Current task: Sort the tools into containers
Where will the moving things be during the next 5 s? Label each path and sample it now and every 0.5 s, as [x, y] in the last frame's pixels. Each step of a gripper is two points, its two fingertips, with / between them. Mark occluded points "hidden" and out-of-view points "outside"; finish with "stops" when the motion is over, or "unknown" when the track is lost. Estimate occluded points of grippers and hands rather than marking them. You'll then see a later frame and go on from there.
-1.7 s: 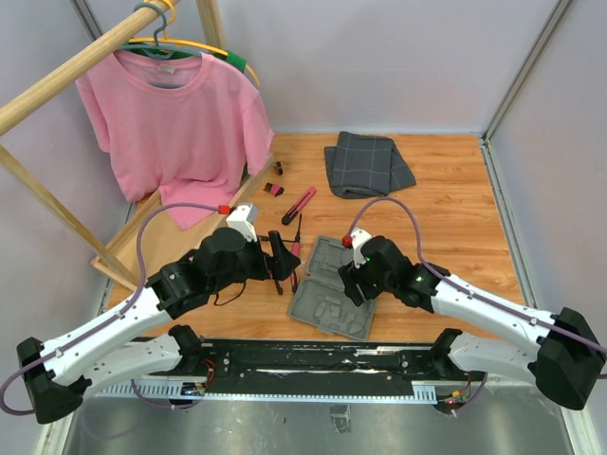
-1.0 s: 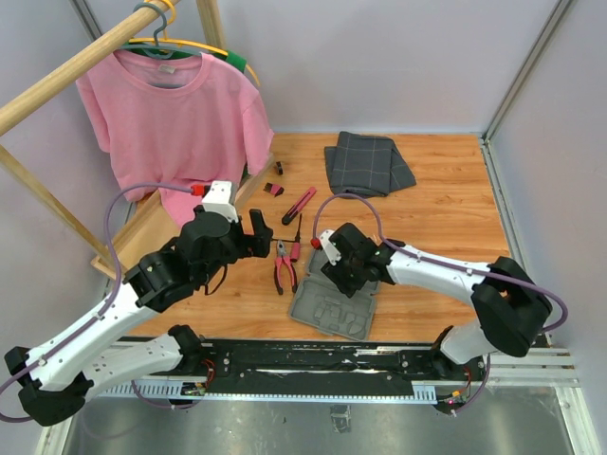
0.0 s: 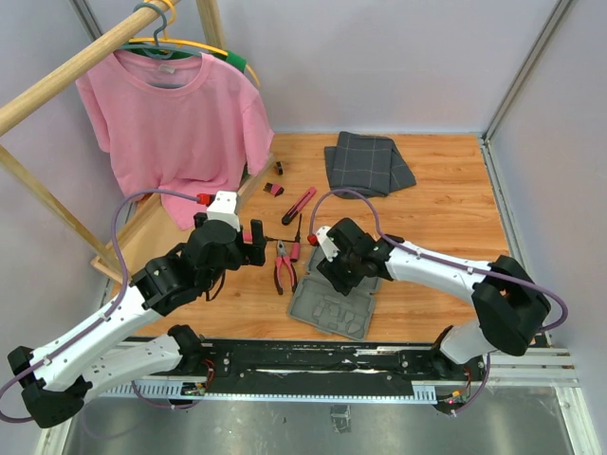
grey plastic tool case: [336, 288] [336, 288] [341, 292] [358, 290] [364, 270] [364, 249] stops
robot's left gripper: [228, 234]/[265, 238] [226, 234]/[263, 237] [225, 233]/[262, 237] [225, 233]/[262, 237] [226, 234]/[262, 237] [227, 234]/[264, 238] [232, 234]/[268, 240] [234, 235]/[269, 241] [238, 236]/[274, 237] [262, 200]/[293, 196] [273, 166]/[294, 161]
robot's right gripper: [336, 289]/[346, 275] [333, 291]/[342, 277] [335, 289]/[341, 281] [356, 288]/[363, 284] [359, 265]/[368, 263] [358, 245]/[369, 245] [360, 233]/[381, 234] [368, 252]/[396, 253] [374, 264]/[402, 265] [380, 276]/[408, 273] [382, 270]/[409, 266]

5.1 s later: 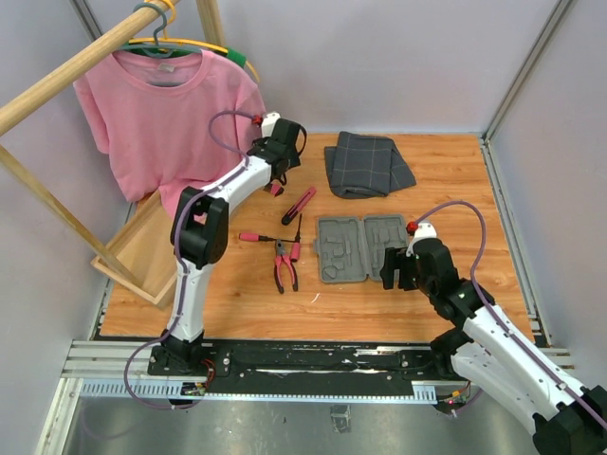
black tape roll with pink label: hidden hidden hidden hidden hidden [305, 193] [321, 218] [320, 220] stops
robot's left gripper: [270, 165]/[289, 159] [271, 174]/[285, 170] [275, 171]/[282, 169] [276, 172]/[279, 172] [287, 155]/[290, 154] [301, 196]/[304, 197] [316, 222]/[318, 224] [314, 224]/[316, 225] stops
robot's right gripper: [382, 271]/[409, 268] [380, 271]/[406, 268] [379, 272]/[405, 268] [379, 272]/[405, 268] [375, 257]/[402, 250] [368, 243]/[393, 224] [332, 271]/[349, 237] [318, 247]/[334, 213] [314, 239]/[326, 209] [312, 236]/[320, 215] [313, 232]/[319, 216]

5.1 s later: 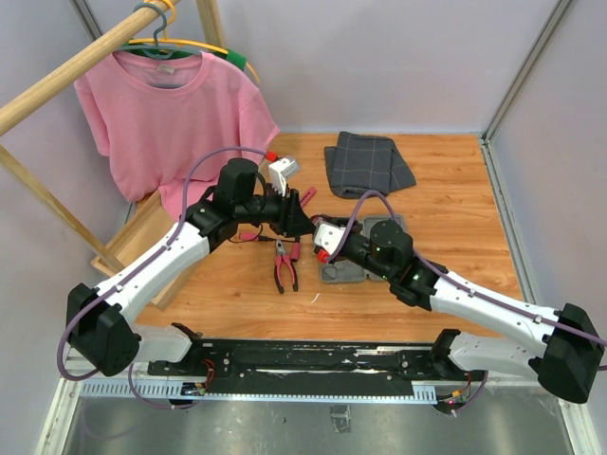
black tape roll with pink label: [318, 223] hidden hidden hidden hidden hidden hidden hidden [329, 273] stops
robot's left gripper: [311, 225]/[317, 229] [296, 212]/[309, 218] [267, 201]/[287, 203] [248, 195]/[269, 195] [245, 195]/[266, 194] [245, 195]/[265, 194] [245, 195]/[265, 194] [245, 195]/[265, 194] [244, 195]/[264, 194] [232, 193]/[255, 190] [261, 207]/[281, 205]
robot's right gripper: [313, 232]/[319, 216] [329, 236]/[338, 221] [337, 257]/[347, 246] [334, 265]/[345, 257] [333, 267]/[344, 261] [326, 272]/[337, 266] [325, 273]/[337, 267] [323, 276]/[338, 268] [320, 275]/[340, 264] [325, 264]/[348, 251] [336, 254]/[359, 243]

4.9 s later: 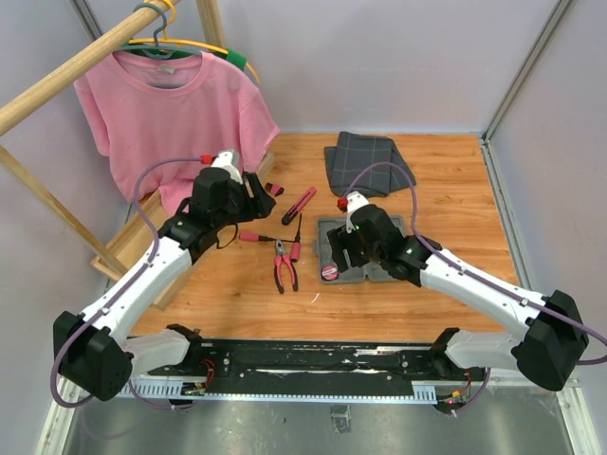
robot's left gripper: [254, 204]/[274, 201] [294, 226]/[311, 226] [327, 257]/[338, 258] [329, 258]/[336, 259] [326, 263]/[331, 263] [324, 264]/[327, 265] stops
robot's right gripper: [334, 256]/[357, 244] [350, 248]/[372, 244] [356, 250]/[372, 250] [346, 263]/[355, 263] [338, 270]/[345, 270] [337, 270]/[342, 270] [336, 272]/[340, 272] stops

